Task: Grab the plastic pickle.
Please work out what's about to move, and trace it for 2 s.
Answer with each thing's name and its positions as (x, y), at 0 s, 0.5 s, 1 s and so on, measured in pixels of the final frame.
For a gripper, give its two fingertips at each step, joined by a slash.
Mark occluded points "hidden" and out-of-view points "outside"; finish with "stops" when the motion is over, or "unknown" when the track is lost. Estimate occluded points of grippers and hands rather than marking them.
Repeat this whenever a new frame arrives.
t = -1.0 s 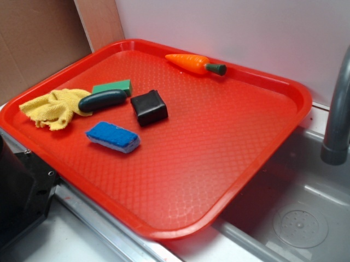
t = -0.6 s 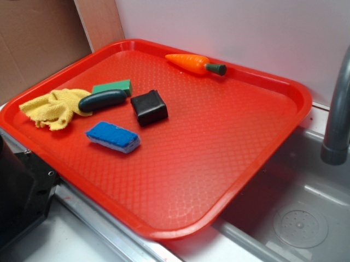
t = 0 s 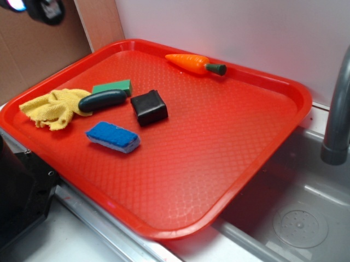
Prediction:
robot's right gripper: (24, 10)/(53, 19) (61, 48)/(89, 61) (74, 76)/(101, 93) (83, 95)/(108, 112) (90, 100)/(105, 110)

